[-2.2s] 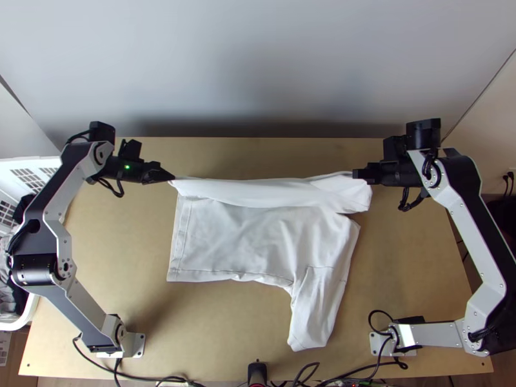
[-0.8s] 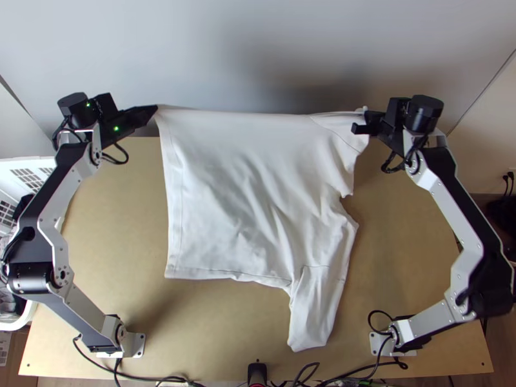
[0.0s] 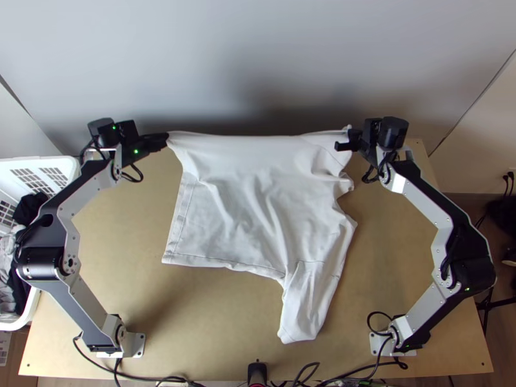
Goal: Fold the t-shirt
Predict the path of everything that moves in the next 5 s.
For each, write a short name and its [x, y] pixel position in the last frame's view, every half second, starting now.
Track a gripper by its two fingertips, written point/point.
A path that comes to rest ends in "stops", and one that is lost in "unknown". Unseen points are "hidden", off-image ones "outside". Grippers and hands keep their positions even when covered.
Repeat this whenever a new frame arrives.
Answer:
white t-shirt: [268, 214] [268, 218] [268, 221] [268, 226] [268, 229] stops
robot's left gripper: [169, 137]/[169, 137] [169, 147]/[169, 147] [171, 153]/[171, 153] [173, 167]/[173, 167] [174, 174]/[174, 174] [178, 189]/[178, 189] [170, 196]/[185, 194] [162, 187]/[181, 186] [167, 219]/[185, 228] [164, 234]/[181, 246] [156, 245]/[172, 260]
robot's right gripper: [346, 129]/[347, 129] [346, 136]/[346, 136] [351, 139]/[351, 139] [349, 159]/[350, 159] [343, 187]/[343, 187] [342, 201]/[342, 201] [328, 205]/[350, 211] [329, 204]/[356, 209] [320, 275]/[338, 251] [300, 333]/[313, 304] [291, 351]/[304, 324]

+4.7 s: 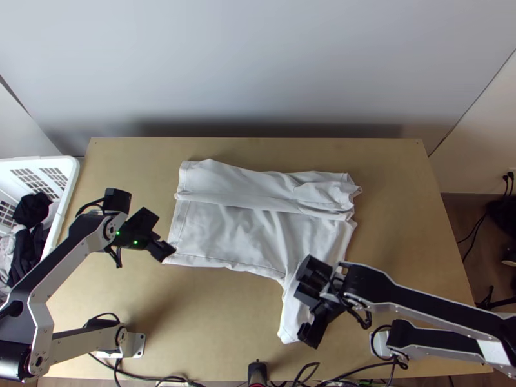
white t-shirt: [268, 231] [268, 231] [267, 230] [267, 229] [266, 228] [266, 228] [266, 227] [266, 227] [265, 224] [264, 221] [264, 218]
robot's left gripper: [159, 240]/[176, 254] [157, 244]/[172, 259] [158, 242]/[173, 258] [157, 240]/[174, 253] [158, 252]/[174, 257] [164, 251]/[178, 256] [165, 255]/[179, 260] [166, 254]/[173, 257] [171, 252]/[171, 252] [173, 241]/[173, 241] [169, 227]/[169, 227]
robot's right gripper: [297, 343]/[310, 315] [289, 353]/[303, 326] [290, 344]/[300, 324] [290, 327]/[291, 324] [289, 324]/[290, 322] [288, 323]/[289, 321] [288, 320]/[289, 319] [288, 320]/[288, 319] [287, 300]/[288, 300] [289, 258]/[290, 257] [296, 239]/[297, 239]

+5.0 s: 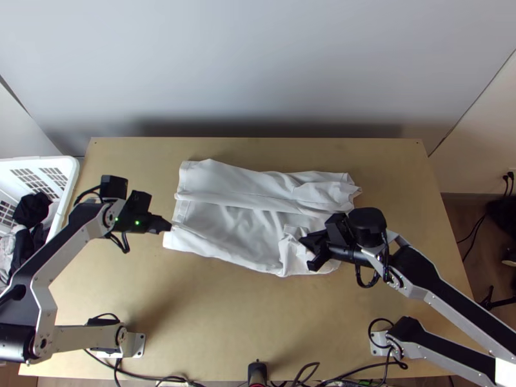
white t-shirt: [264, 218] [262, 214] [262, 211] [262, 209] [262, 206] [262, 204] stops
robot's left gripper: [169, 227]/[169, 227] [168, 221]/[168, 221] [166, 215]/[166, 215] [168, 208]/[168, 208] [173, 187]/[173, 187] [173, 182]/[173, 182] [174, 184]/[174, 184] [172, 187]/[172, 187] [171, 186]/[171, 186] [171, 187]/[171, 187] [172, 183]/[172, 183]
robot's right gripper: [296, 239]/[297, 239] [307, 214]/[308, 213] [313, 183]/[313, 183] [312, 178]/[313, 178] [313, 177]/[314, 177] [319, 172]/[320, 172] [311, 165]/[312, 165] [314, 168]/[314, 168] [315, 170]/[316, 170] [314, 160]/[337, 161] [294, 161]/[321, 162]

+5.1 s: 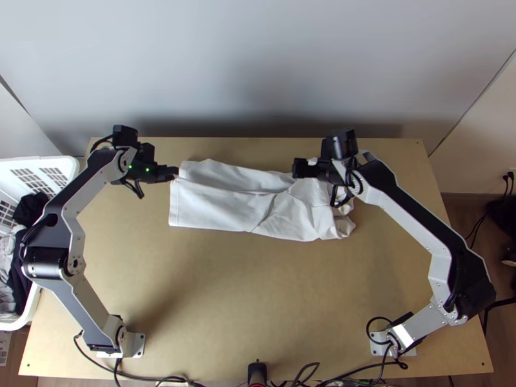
white t-shirt: [262, 201] [263, 199] [264, 198] [264, 198] [264, 198] [264, 198] [264, 198] [266, 198] [271, 198] stops
robot's left gripper: [173, 180]/[173, 180] [173, 177]/[173, 177] [163, 167]/[184, 165] [160, 174]/[172, 159] [158, 197]/[167, 180] [161, 200]/[171, 183] [169, 193]/[180, 178] [195, 187]/[204, 171] [206, 187]/[207, 186] [201, 182]/[201, 181] [209, 167]/[209, 166]
robot's right gripper: [290, 166]/[317, 167] [276, 182]/[302, 185] [266, 185]/[291, 188] [239, 198]/[263, 201] [225, 185]/[249, 188] [230, 181]/[253, 186] [235, 183]/[257, 189] [237, 184]/[259, 190] [243, 177]/[265, 184] [258, 162]/[280, 172] [269, 159]/[291, 169]

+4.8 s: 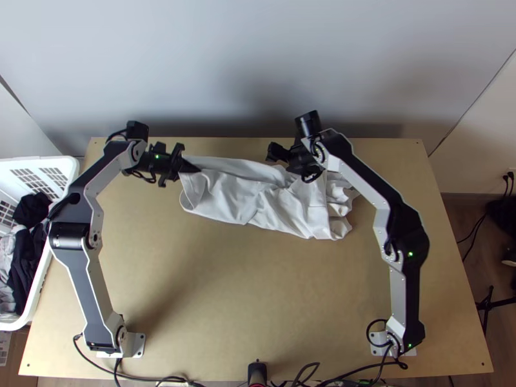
white t-shirt: [269, 196] [278, 197] [294, 200] [303, 200] [307, 202] stops
robot's left gripper: [201, 173]/[201, 173] [228, 162]/[229, 162] [272, 167]/[273, 167] [314, 176]/[314, 175] [334, 190]/[335, 190] [344, 210]/[345, 210] [340, 214]/[341, 214] [329, 205]/[345, 207] [332, 203]/[346, 203] [336, 188]/[349, 184] [296, 170]/[309, 166]
robot's right gripper: [263, 158]/[286, 169] [287, 159]/[310, 170] [331, 167]/[353, 181] [358, 183]/[379, 198] [367, 192]/[388, 208] [369, 195]/[390, 211] [368, 196]/[389, 213] [367, 197]/[388, 214] [367, 198]/[387, 215] [351, 200]/[373, 214] [313, 173]/[338, 183]

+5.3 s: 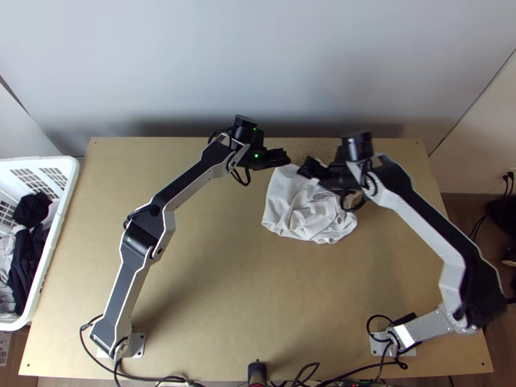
white t-shirt: [309, 204] [309, 204] [311, 203] [312, 203] [317, 204] [322, 205] stops
robot's left gripper: [277, 166]/[291, 164] [271, 166]/[285, 164] [270, 167]/[284, 166] [270, 167]/[284, 166] [275, 169]/[289, 168] [274, 168]/[288, 167] [275, 169]/[290, 168] [275, 174]/[295, 169] [269, 175]/[292, 174] [242, 161]/[266, 159] [228, 155]/[251, 152]
robot's right gripper: [293, 171]/[316, 184] [291, 183]/[310, 201] [317, 167]/[339, 179] [330, 151]/[352, 165] [303, 192]/[324, 211] [330, 228]/[352, 245] [346, 209]/[369, 226] [346, 179]/[370, 195] [325, 175]/[352, 184] [306, 201]/[333, 201] [299, 214]/[325, 215]

